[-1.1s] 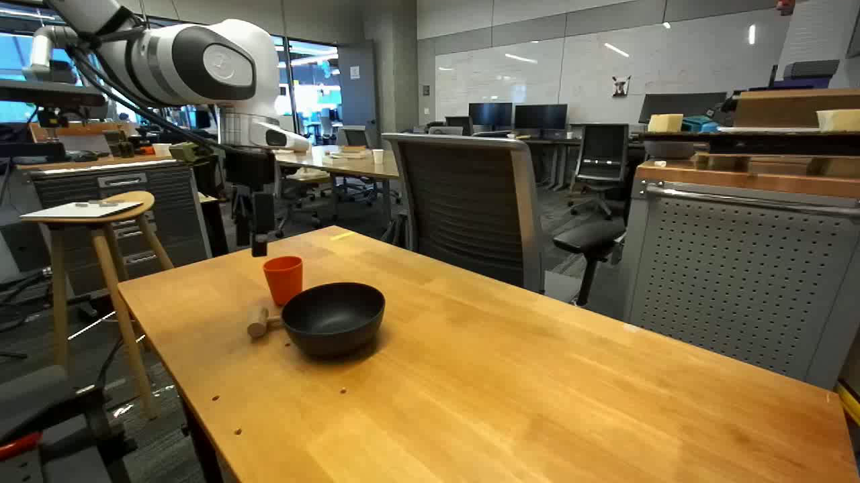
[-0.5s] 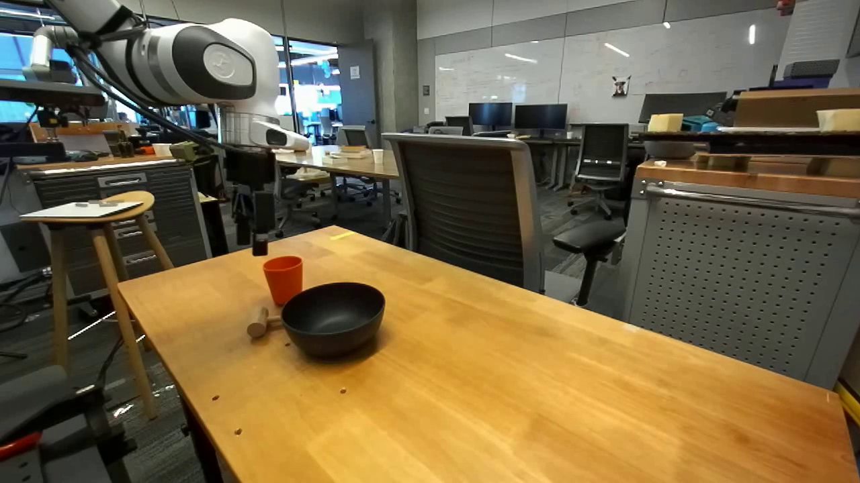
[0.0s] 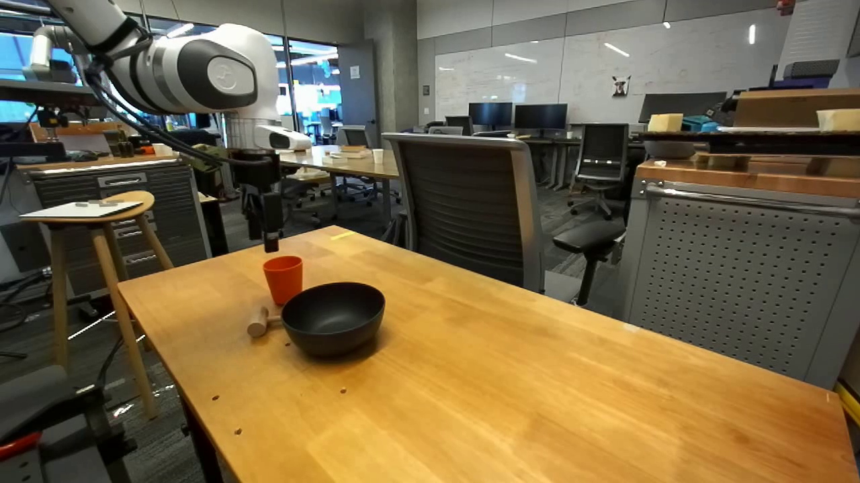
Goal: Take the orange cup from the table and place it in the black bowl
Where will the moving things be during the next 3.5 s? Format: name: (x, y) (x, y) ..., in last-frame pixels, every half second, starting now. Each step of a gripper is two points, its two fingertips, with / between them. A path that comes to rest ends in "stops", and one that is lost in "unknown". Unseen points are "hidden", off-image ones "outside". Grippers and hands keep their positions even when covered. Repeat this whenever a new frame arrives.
orange cup: (284, 280) (284, 280) (284, 280) (315, 269) (346, 257) (360, 260) (339, 290) (328, 306)
gripper: (273, 252)/(257, 241) (283, 265)/(269, 252) (301, 286)/(295, 280) (294, 286)/(293, 286) (346, 248)/(346, 248) (354, 276)/(355, 275) (318, 309)/(319, 308) (332, 298)/(334, 288)

